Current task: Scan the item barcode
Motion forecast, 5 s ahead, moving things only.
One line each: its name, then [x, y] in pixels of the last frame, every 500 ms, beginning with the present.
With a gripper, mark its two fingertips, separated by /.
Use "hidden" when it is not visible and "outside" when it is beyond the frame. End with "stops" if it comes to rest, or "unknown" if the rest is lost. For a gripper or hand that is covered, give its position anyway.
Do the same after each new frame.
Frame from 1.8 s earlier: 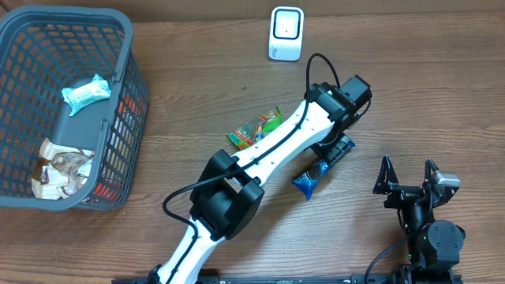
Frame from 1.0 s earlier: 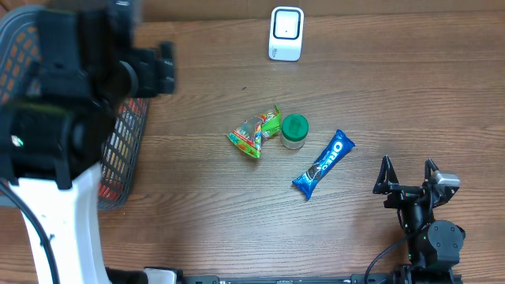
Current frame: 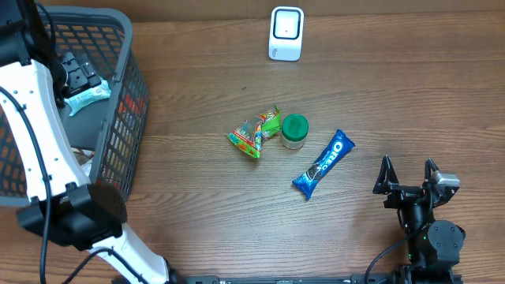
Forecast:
robot's left gripper: [51, 107]/[91, 87] [57, 140]/[91, 116] [70, 158]/[96, 136] [64, 172]/[90, 144] [59, 192]/[81, 161] [61, 192]/[83, 160] [67, 191]/[88, 160] [69, 190]/[89, 161] [74, 182]/[86, 165] [78, 175]/[83, 168] [78, 170]/[79, 169]

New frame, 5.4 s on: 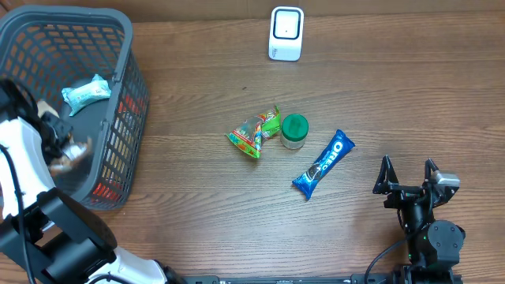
brown and cream snack pouch: [60, 140] [83, 82] [130, 36] [207, 59] [219, 88] [216, 96] stops
robot's left gripper: [61, 143]/[61, 143] [49, 72]/[49, 72] [139, 40]/[140, 39] [209, 69]/[210, 69] [223, 93]/[223, 93] [220, 96]/[226, 96] [153, 36]/[206, 36] [22, 60]/[78, 38] [27, 85]/[70, 64] [59, 93]/[99, 82] [62, 73]/[103, 71]

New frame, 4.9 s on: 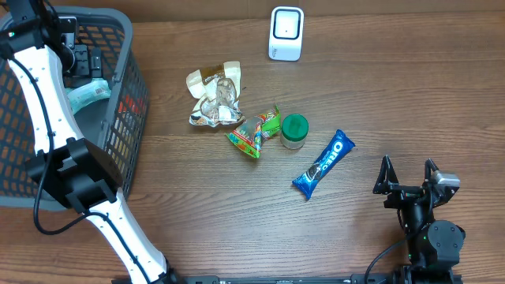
light teal packet: [86, 95] [86, 95] [86, 95] [86, 95] [86, 95] [86, 95] [86, 95] [87, 95] [92, 100] [95, 103] [95, 103]
robot's left gripper: [61, 72]/[101, 70] [56, 78]/[97, 75] [61, 101]/[99, 97] [68, 89]/[104, 90] [77, 92]/[111, 98] [76, 91]/[110, 98] [73, 89]/[108, 96] [76, 91]/[109, 98] [88, 101]/[107, 105] [90, 110]/[115, 113] [87, 102]/[112, 105]

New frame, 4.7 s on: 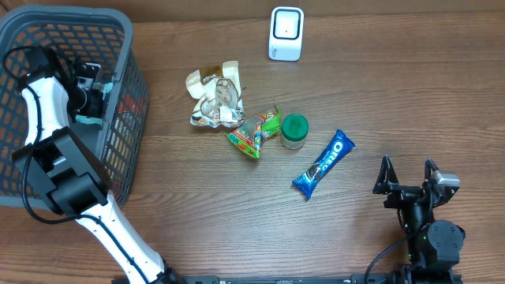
light teal packet: [95, 103] [95, 103] [95, 103] [95, 103] [96, 103] [96, 103] [91, 97] [63, 68] [134, 72] [230, 113] [254, 159]
robot's left gripper: [86, 107]/[116, 111] [88, 102]/[113, 105] [91, 103]/[114, 104] [92, 103]/[114, 104] [96, 103]/[110, 104] [101, 102]/[104, 102] [99, 102]/[101, 102] [54, 69]/[55, 68] [136, 55]/[139, 56] [234, 111]/[235, 112] [258, 160]/[258, 161]

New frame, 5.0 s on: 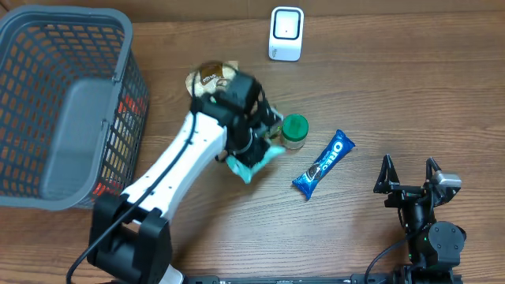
light teal packet: [254, 159] [264, 181] [269, 188] [271, 191] stops
robot's left gripper: [258, 160]/[258, 161] [267, 181]/[269, 183] [265, 176]/[288, 201] [217, 118]/[256, 150] [33, 120]/[88, 100] [36, 118]/[78, 101] [85, 122]/[119, 119] [105, 135]/[135, 133] [104, 137]/[135, 135] [105, 140]/[136, 138] [105, 144]/[137, 143]

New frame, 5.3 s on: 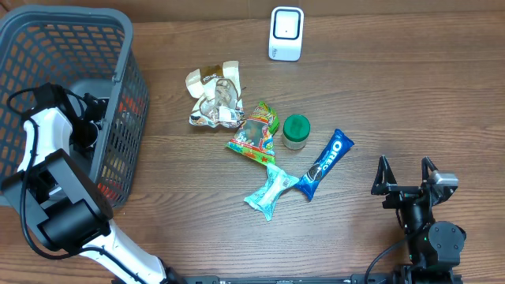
spaghetti pack with orange ends: [118, 147] [116, 146] [108, 140] [91, 115] [84, 71] [114, 55] [156, 80] [186, 118] [202, 153] [206, 170] [206, 175]
robot's left gripper: [109, 144]/[134, 143] [115, 145]/[127, 144] [116, 145]/[122, 144] [88, 111]/[93, 110] [79, 56]/[84, 56] [119, 23]/[124, 23] [165, 65]/[169, 66] [195, 106]/[198, 107] [203, 148]/[205, 148] [208, 163]/[211, 164] [199, 159]/[220, 168]

